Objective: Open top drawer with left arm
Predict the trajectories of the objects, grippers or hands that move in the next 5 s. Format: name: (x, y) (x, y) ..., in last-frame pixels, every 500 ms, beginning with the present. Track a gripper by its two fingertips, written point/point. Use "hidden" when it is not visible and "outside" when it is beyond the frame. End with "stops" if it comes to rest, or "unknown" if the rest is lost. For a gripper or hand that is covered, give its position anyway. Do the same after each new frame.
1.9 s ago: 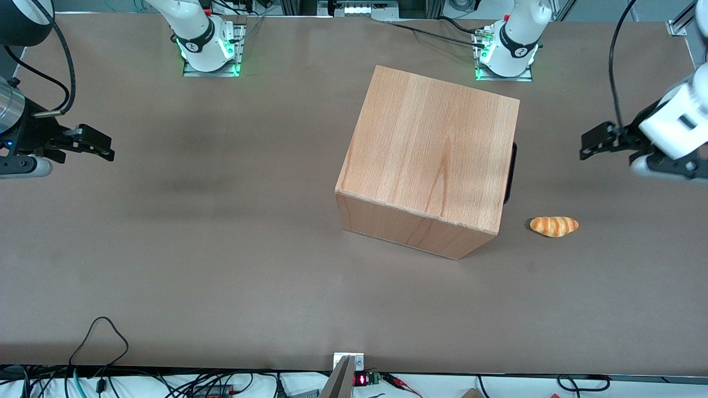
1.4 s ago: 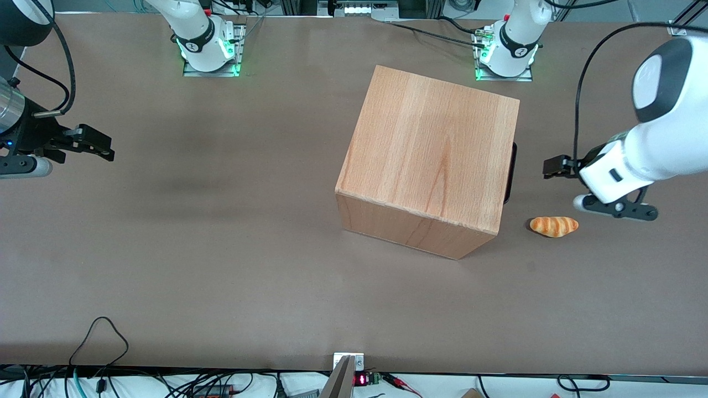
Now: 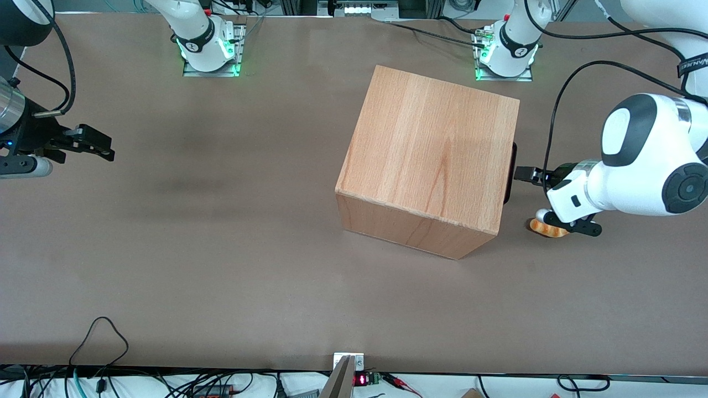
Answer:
wooden top drawer with black handle: (441, 170) (441, 170) (441, 170) (441, 170) (441, 170) (441, 170) (441, 170) (441, 170) (445, 171) (454, 173) (462, 175)
gripper: (517, 175)/(550, 184) (512, 174)/(544, 182) (508, 172)/(538, 180) (507, 172)/(538, 180) (508, 171)/(537, 182) (506, 172)/(535, 183) (502, 176)/(531, 188) (502, 178)/(531, 189) (506, 179)/(535, 190) (517, 187)/(546, 197) (520, 194)/(550, 203)

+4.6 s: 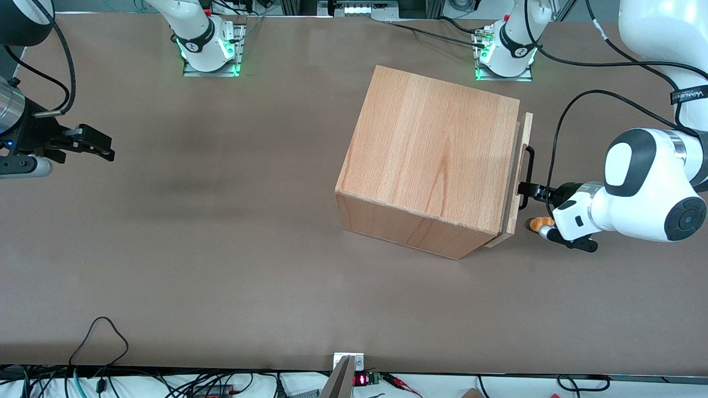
wooden top drawer with black handle: (456, 174) (463, 176) (483, 180) (499, 184) (515, 187) (526, 189) (542, 194) (552, 196) stops
gripper: (518, 189)/(547, 198) (522, 195)/(551, 204) (543, 202)/(572, 208) (562, 205)/(591, 210) (575, 205)/(603, 209) (586, 208)/(614, 210) (602, 210)/(629, 210) (613, 212)/(640, 212) (614, 211)/(640, 211) (616, 210)/(643, 213) (621, 208)/(647, 213)

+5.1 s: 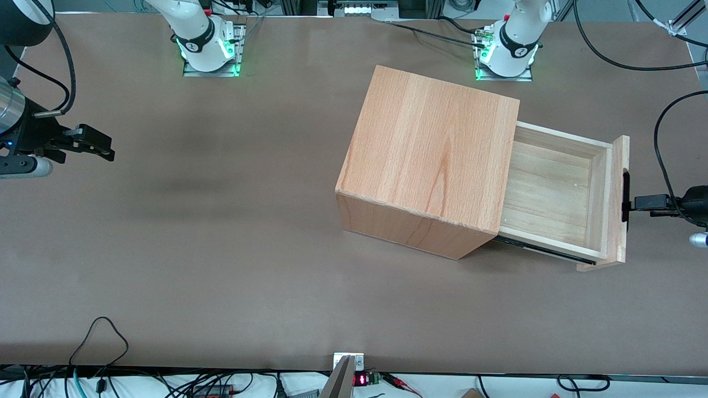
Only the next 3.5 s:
gripper: (623, 207)/(650, 212) (640, 203)/(668, 208) (658, 198)/(689, 206) (646, 182)/(683, 192) (597, 167)/(638, 175) (596, 154)/(641, 161) (595, 132)/(642, 136) (592, 126)/(638, 129)

